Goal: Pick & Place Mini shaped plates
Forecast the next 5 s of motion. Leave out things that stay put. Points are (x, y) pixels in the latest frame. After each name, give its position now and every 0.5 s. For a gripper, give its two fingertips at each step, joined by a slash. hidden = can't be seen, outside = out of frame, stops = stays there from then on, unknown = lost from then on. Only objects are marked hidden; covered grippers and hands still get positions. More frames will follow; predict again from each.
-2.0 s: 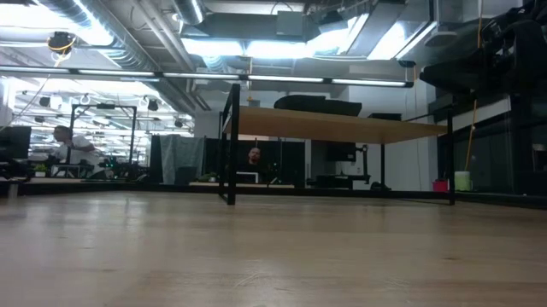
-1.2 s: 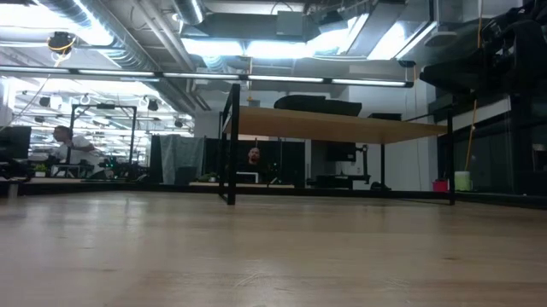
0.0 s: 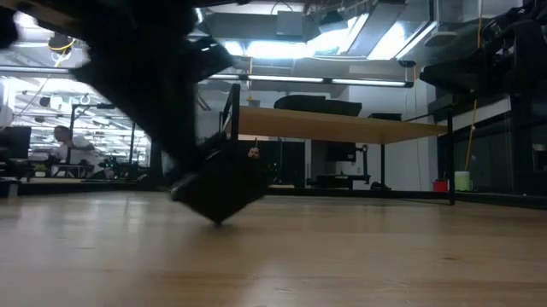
black square mini plate: (221, 182) (295, 147) (335, 91) (347, 71) (359, 50) (369, 29) (370, 6) hidden hidden hidden hidden
robot's left gripper: (178, 166)/(178, 166) (258, 134)/(258, 134) (311, 89)/(311, 89) (332, 50)/(332, 50) (343, 38)/(343, 38) (347, 29)/(347, 29) outside outside outside outside outside
robot's right gripper: (426, 72)/(423, 76) (426, 72)/(423, 76) (426, 72)/(423, 76) (426, 72)/(423, 76) (426, 72)/(423, 76) (440, 22)/(434, 28) outside outside outside outside outside

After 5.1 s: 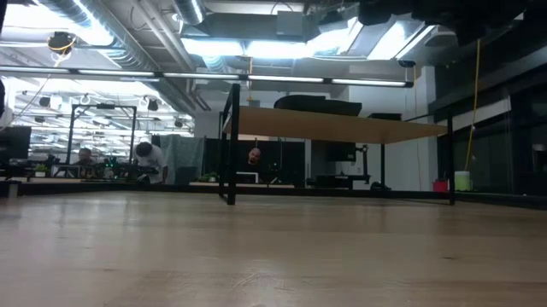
black square mini plate: hidden (344, 18) (346, 47) (368, 52) (375, 79) (382, 106) (386, 112) stops
robot's left gripper: outside (321, 12)/(325, 9) (248, 57)/(251, 55) (234, 62)/(237, 60) (229, 53)/(230, 48) (227, 49)/(228, 44) (227, 49)/(228, 44) (228, 48)/(227, 44) (231, 47)/(232, 42) (221, 6)/outside (175, 33)/(166, 19)
robot's right gripper: outside outside (343, 43)/(343, 43) (380, 53)/(380, 53) (382, 91)/(382, 91) (384, 111)/(384, 111) (384, 112)/(383, 109) (382, 94)/(382, 90) (382, 69)/(384, 68) (398, 36)/(394, 45) (430, 48)/(421, 60)

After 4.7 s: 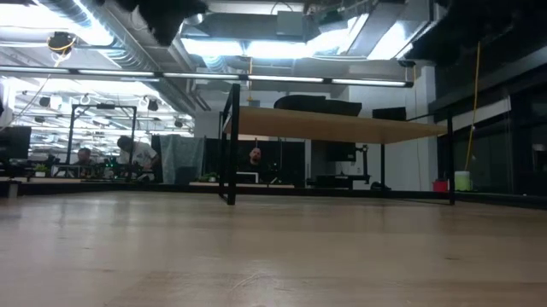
robot's left gripper: (206, 5)/outside (161, 46)/(151, 33) (157, 76)/(151, 67) (151, 72)/(145, 62) (130, 59)/(120, 49) (124, 46)/(115, 37) (127, 60)/(119, 52) (125, 75)/(116, 68) (92, 37)/(70, 29) (105, 46)/(87, 38) (105, 46)/(87, 38)
robot's right gripper: (413, 40)/(406, 51) (443, 45)/(430, 58) (453, 57)/(437, 71) (458, 47)/(442, 60) (468, 40)/(445, 54) (459, 31)/(439, 45) (446, 57)/(432, 69) (449, 64)/(434, 75) stops

